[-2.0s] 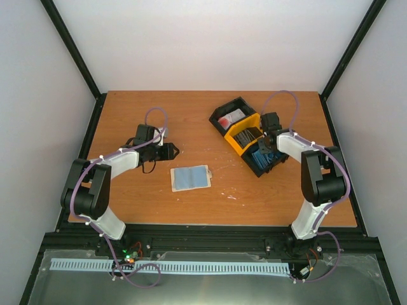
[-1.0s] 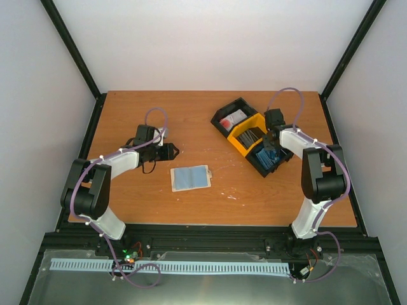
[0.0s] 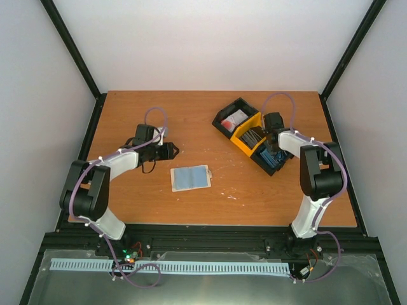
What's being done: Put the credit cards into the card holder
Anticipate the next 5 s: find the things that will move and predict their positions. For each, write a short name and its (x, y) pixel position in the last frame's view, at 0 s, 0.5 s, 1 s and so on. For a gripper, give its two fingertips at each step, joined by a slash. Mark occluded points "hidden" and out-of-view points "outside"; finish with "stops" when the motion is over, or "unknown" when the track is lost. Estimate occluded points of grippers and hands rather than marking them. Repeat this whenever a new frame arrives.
blue credit card: (273, 152) (273, 142) (258, 136) (230, 138) (212, 137) (210, 132) (208, 128) (205, 124) (203, 124) stops
blue credit card: (273, 152) (273, 142) (258, 136) (231, 138) (213, 137) (210, 133) (208, 128) (205, 124) (203, 124) stops
robot's left gripper: (169, 151)/(178, 150) (174, 145)/(183, 145) (199, 133)/(208, 135) (206, 134)/(209, 134) (208, 136)/(208, 136) (207, 136)/(207, 136) (201, 129)/(202, 130) (196, 132)/(196, 134) (197, 134)/(197, 135) stops
robot's right gripper: (281, 145)/(281, 145) (284, 131)/(284, 131) (260, 132)/(260, 132) (225, 134)/(225, 134) (213, 134)/(213, 134) (212, 134)/(213, 134) (209, 137)/(209, 137) (206, 131)/(206, 131) (205, 132)/(205, 132) stops

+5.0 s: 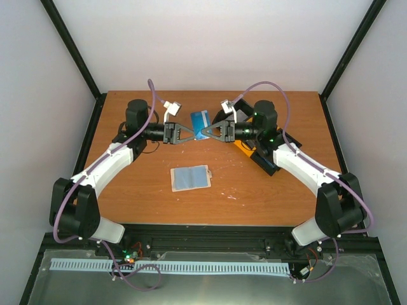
blue credit card: (201, 125) (199, 123) (200, 125) (195, 129) (187, 128) (187, 158) (185, 172) (186, 176) (188, 177) stops
blue credit card: (201, 125) (206, 135) (206, 137) (205, 143) (205, 147) (204, 154) (200, 168) (203, 174) (207, 173) (212, 171) (215, 172)
robot's left gripper: (198, 136)/(198, 136) (195, 134)/(195, 134) (195, 134)/(195, 134) (193, 137)/(193, 137) (186, 136)/(186, 136) (180, 161)/(180, 161) (185, 180)/(185, 180) (185, 182)/(185, 182) (187, 186)/(187, 186) stops
robot's right gripper: (202, 132)/(202, 132) (206, 130)/(206, 130) (207, 132)/(207, 132) (204, 140)/(205, 141) (205, 143)/(205, 144) (206, 146)/(207, 146) (197, 164)/(197, 164) (204, 172)/(204, 172) (209, 169)/(210, 169) (211, 168)/(212, 168) (213, 167)/(214, 167)

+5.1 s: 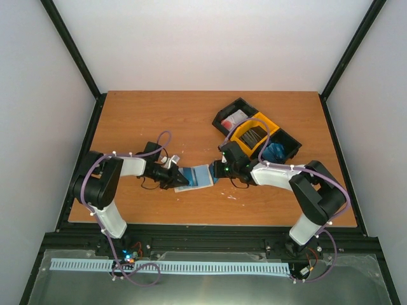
blue credit card: (189, 177) (191, 176) (192, 179) (192, 179) (192, 179) (193, 178) (198, 177) stops
blue credit card: (215, 172) (214, 172) (212, 172) (212, 172) (212, 172) (211, 172) (211, 172) (210, 171) (209, 171) (202, 173) (197, 176)
robot's left gripper: (188, 183)/(188, 183) (189, 183)/(189, 183) (190, 184)/(190, 184) (191, 185)/(191, 185) (186, 185)/(192, 180) (187, 184)/(191, 181) (193, 181)/(195, 179) (191, 181)/(196, 178) (178, 182)/(186, 179) (176, 188)/(180, 186) (176, 188)/(178, 187)
robot's right gripper: (213, 168)/(214, 168) (213, 168)/(213, 168) (212, 168)/(213, 168) (211, 168)/(212, 168) (211, 168)/(211, 168) (210, 169)/(211, 169) (210, 169)/(211, 169) (210, 169)/(211, 169) (210, 166)/(210, 166) (201, 168)/(201, 168) (194, 174)/(195, 174)

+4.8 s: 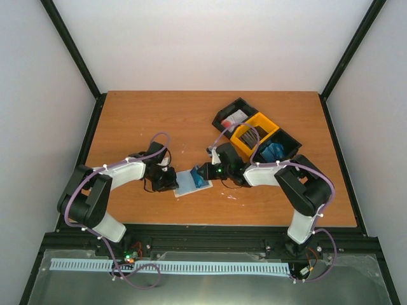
blue credit card: (198, 176) (196, 177) (196, 177) (196, 177) (195, 177) (192, 178) (189, 178) (186, 180) (187, 180) (191, 179) (194, 178)
robot's left gripper: (176, 188)/(178, 187) (176, 188)/(179, 187) (176, 188)/(178, 187) (175, 188)/(177, 187) (175, 188)/(178, 187) (176, 188)/(178, 187) (176, 188)/(178, 187) (172, 188)/(177, 186) (165, 185)/(176, 180) (167, 187)/(176, 182) (170, 185)/(179, 181)
robot's right gripper: (197, 172)/(197, 172) (194, 172)/(194, 172) (194, 173)/(194, 173) (195, 169)/(195, 169) (193, 173)/(193, 173) (190, 172)/(191, 172) (188, 174)/(188, 174) (185, 175)/(186, 176) (184, 176)/(188, 176) (185, 175)/(193, 175) (188, 173)/(198, 173)

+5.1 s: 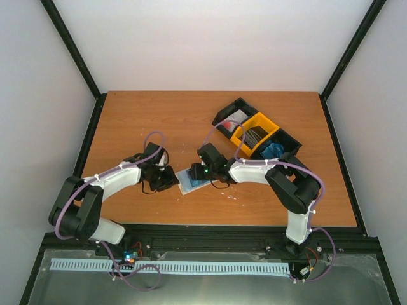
blue credit card: (203, 174) (203, 176) (204, 177) (204, 176) (205, 175) (205, 175) (205, 175) (205, 174) (207, 172) (208, 170) (210, 168)
open card holder with clear sleeves: (195, 178) (196, 179) (197, 179) (197, 178) (197, 178) (197, 178) (197, 178) (198, 177) (199, 174) (203, 172) (204, 170)
robot's left gripper: (171, 186)/(179, 182) (176, 186)/(178, 185) (177, 184)/(179, 184) (178, 183)/(179, 183) (176, 179)/(180, 178) (176, 177)/(178, 176) (175, 181)/(178, 180) stops
robot's right gripper: (189, 173)/(199, 173) (186, 178)/(194, 177) (184, 177)/(194, 175) (183, 176)/(192, 175) (202, 161)/(211, 161) (201, 165)/(209, 164) (187, 175)/(199, 169) (181, 181)/(194, 174) (184, 178)/(195, 173) (190, 175)/(203, 169) (195, 168)/(206, 163)

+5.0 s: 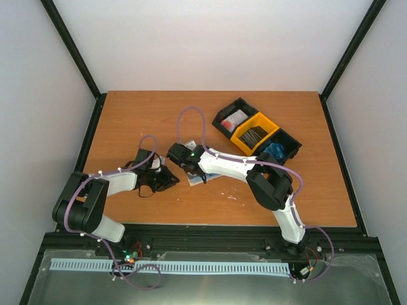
robot's left gripper: (175, 183)/(178, 180) (176, 182)/(179, 180) (176, 181)/(179, 179) (175, 180)/(179, 177) (171, 156)/(181, 152) (172, 146)/(183, 143) (176, 145)/(186, 143) stops
robot's right gripper: (195, 168)/(206, 163) (201, 162)/(207, 160) (211, 163)/(216, 161) (218, 158)/(226, 156) (246, 120)/(259, 122) (282, 130)/(293, 133) (275, 147)/(286, 149) (272, 151)/(285, 153) (276, 152)/(287, 152) (275, 153)/(286, 153) (279, 152)/(287, 151)

